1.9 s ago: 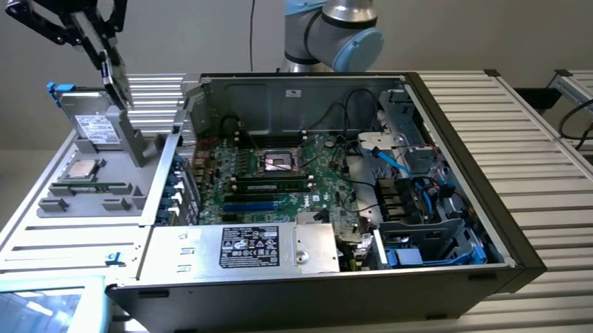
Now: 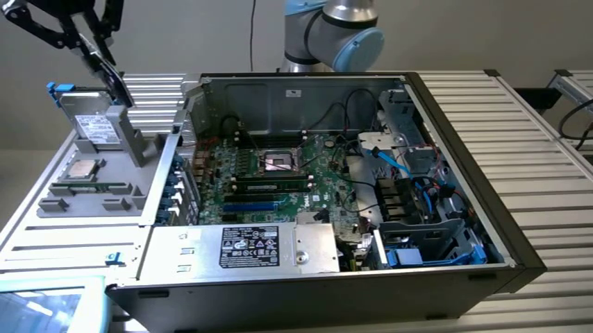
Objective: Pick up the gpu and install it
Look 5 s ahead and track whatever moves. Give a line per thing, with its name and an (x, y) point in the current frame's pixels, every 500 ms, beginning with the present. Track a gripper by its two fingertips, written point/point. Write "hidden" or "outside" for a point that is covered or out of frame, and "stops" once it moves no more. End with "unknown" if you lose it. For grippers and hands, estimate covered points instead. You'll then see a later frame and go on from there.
green graphics card with black cooler: (108, 77) (106, 76) (103, 76) (101, 76) (99, 76) (96, 77) (93, 77) (90, 77) (88, 78) stops

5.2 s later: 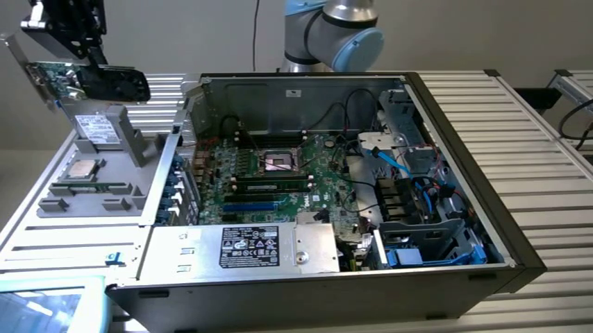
green graphics card with black cooler: (88, 81) (90, 81) (88, 77) (85, 69) (85, 69) (91, 68) (101, 68) (118, 68) (135, 68) (151, 68) (167, 68)
gripper: (101, 72)/(96, 78) (103, 72)/(97, 79) (103, 72)/(97, 78) (97, 60)/(92, 66) (97, 59)/(92, 65) (99, 59)/(94, 65) (116, 59)/(111, 65) (132, 59)/(128, 64) (149, 58)/(145, 64) (165, 58)/(161, 64) (181, 58)/(178, 64)

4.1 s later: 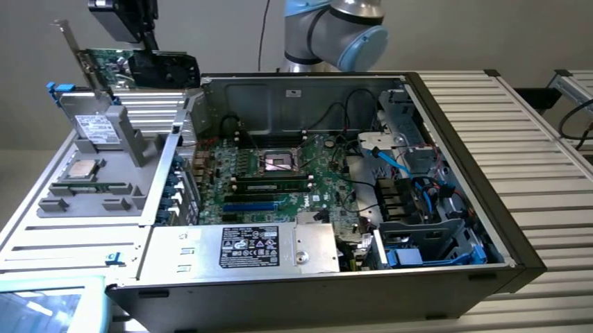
green graphics card with black cooler: (138, 68) (154, 68) (170, 68) (186, 68) (202, 68) (218, 68) (235, 68) (251, 68) stops
gripper: (152, 58)/(148, 64) (168, 58)/(165, 64) (184, 58)/(181, 64) (200, 57)/(198, 63) (216, 57)/(214, 63) (232, 57)/(231, 63) (248, 57)/(247, 63) (264, 57)/(263, 63) stops

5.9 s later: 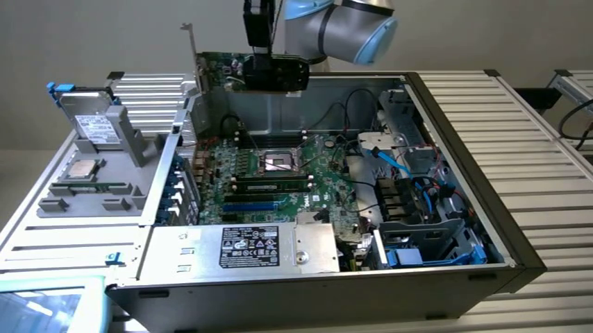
green graphics card with black cooler: (251, 72) (247, 91) (245, 108) (245, 123) (244, 130) (244, 137) (243, 144) (243, 151) (242, 158) (240, 163) (239, 166)
gripper: (265, 58)/(265, 64) (259, 83)/(258, 90) (258, 97)/(257, 105) (258, 112)/(258, 120) (259, 120)/(258, 128) (259, 125)/(258, 134) (258, 133)/(257, 141) (257, 141)/(256, 149) (256, 149)/(255, 157) (255, 154)/(254, 163) (255, 157)/(254, 166)

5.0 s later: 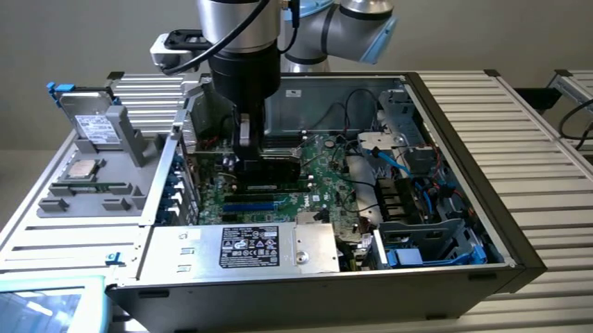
green graphics card with black cooler: (239, 166) (240, 169) (240, 171) (240, 174) (239, 176) (239, 179) (239, 182) (238, 185) stops
gripper: (255, 157)/(254, 166) (255, 159)/(255, 168) (255, 160)/(255, 169) (256, 163)/(256, 171) (256, 167)/(256, 175) (257, 171)/(256, 179) (257, 175)/(256, 183) (256, 177)/(256, 185) stops

